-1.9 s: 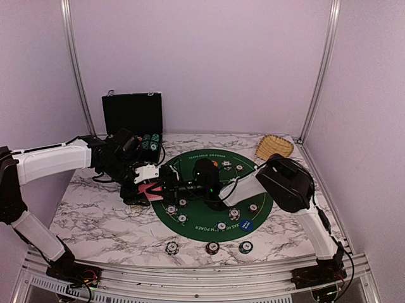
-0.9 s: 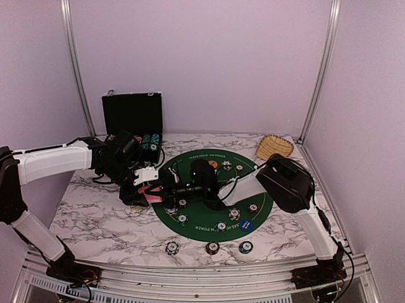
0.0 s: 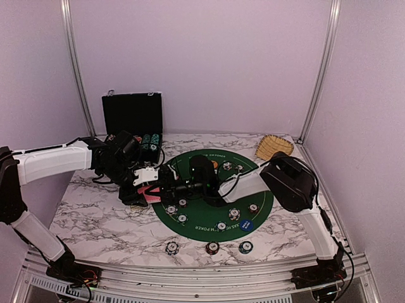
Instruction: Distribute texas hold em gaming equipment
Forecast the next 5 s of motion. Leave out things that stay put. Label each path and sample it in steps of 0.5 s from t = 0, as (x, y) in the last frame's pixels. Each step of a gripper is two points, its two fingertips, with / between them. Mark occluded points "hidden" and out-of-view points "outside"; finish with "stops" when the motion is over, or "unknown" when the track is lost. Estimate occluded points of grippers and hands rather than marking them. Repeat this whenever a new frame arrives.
robot's right gripper: (147, 192)/(148, 194) (146, 191)/(147, 193) (145, 190)/(146, 193) (146, 192)/(147, 194) (145, 191)/(149, 198) (144, 190)/(149, 200) (147, 192)/(152, 200) (152, 192)/(157, 200) (156, 193)/(160, 200) (158, 196)/(161, 199) (161, 194)/(162, 197)

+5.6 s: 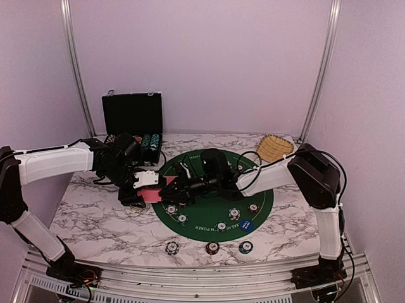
red-backed playing card: (151, 194) (151, 194) (151, 194) (173, 188) (201, 166) (216, 153) (209, 158) (205, 163) stops
robot's right gripper: (160, 194)/(162, 196) (159, 195)/(160, 196) (160, 194)/(160, 194) (184, 188)/(184, 188) (214, 164)/(214, 164) (223, 154)/(223, 154) (212, 162)/(212, 162) (211, 160)/(215, 165) (212, 150)/(218, 156) (192, 177)/(202, 186) (166, 188)/(173, 198)

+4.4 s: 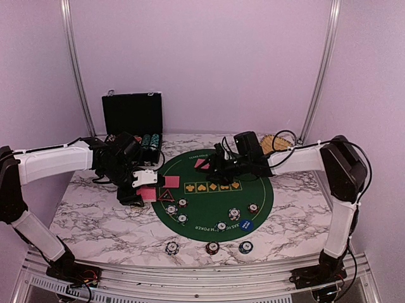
red-backed playing card: (146, 193) (146, 192) (147, 191) (148, 190) (149, 189) (150, 189) (151, 189) (152, 190) (152, 190) stops
robot's right gripper: (196, 170)/(206, 179) (168, 188)/(176, 198) (157, 191)/(164, 202) (149, 189)/(155, 200) (143, 188)/(148, 199) (142, 188)/(147, 198) (147, 188)/(151, 196) (150, 189)/(155, 196) (156, 189)/(159, 195) (158, 189)/(159, 191) (160, 190)/(161, 191)

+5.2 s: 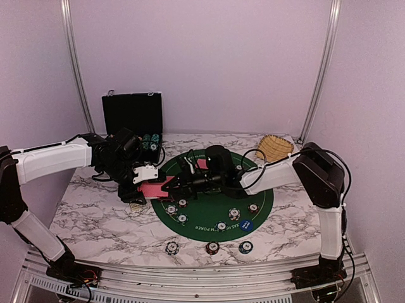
red-backed playing card: (156, 190) (162, 194) (178, 211) (178, 211) (178, 211) (178, 211) (178, 211) (176, 210) (176, 210) (180, 209) (203, 203)
robot's right gripper: (163, 188)/(164, 190) (173, 192)/(174, 193) (179, 190)/(180, 191) (184, 198)/(193, 205) (188, 208)/(196, 215) (185, 207)/(192, 214) (185, 206)/(189, 213) (186, 207)/(187, 209) (186, 208)/(187, 209) (187, 208)/(187, 208) (213, 201)/(213, 201)

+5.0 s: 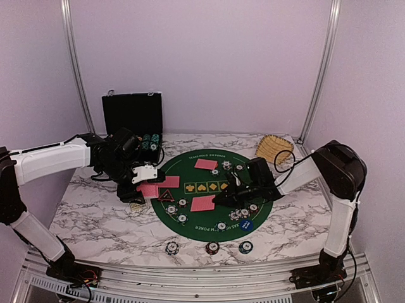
red-backed playing card: (203, 203) (212, 204) (218, 207) stops
robot's right gripper: (213, 201)/(213, 201) (221, 199)/(221, 199) (230, 205)/(230, 206) (227, 202)/(231, 204) (203, 177)/(220, 185) (176, 190)/(189, 200) (160, 189)/(169, 200) (155, 191)/(162, 203) (152, 189)/(159, 201) (143, 189)/(149, 201) (139, 189)/(146, 200)

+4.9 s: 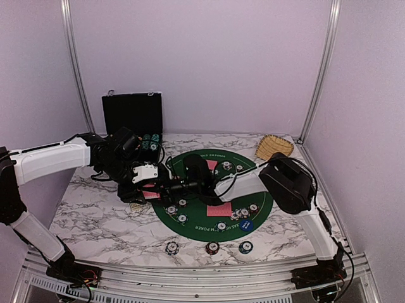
red-backed playing card: (148, 190) (149, 191) (152, 191) (158, 192) (164, 195) (170, 198) (179, 192) (174, 184) (170, 181) (168, 177) (169, 178)
robot's right gripper: (139, 188)/(146, 200) (144, 189)/(150, 198) (150, 189)/(155, 196) (156, 189)/(160, 195) (160, 189)/(163, 193) (170, 191)/(171, 193) (180, 184)/(180, 184) (175, 176)/(176, 176) (172, 171)/(173, 172) (167, 162)/(171, 166) (164, 159)/(171, 165)

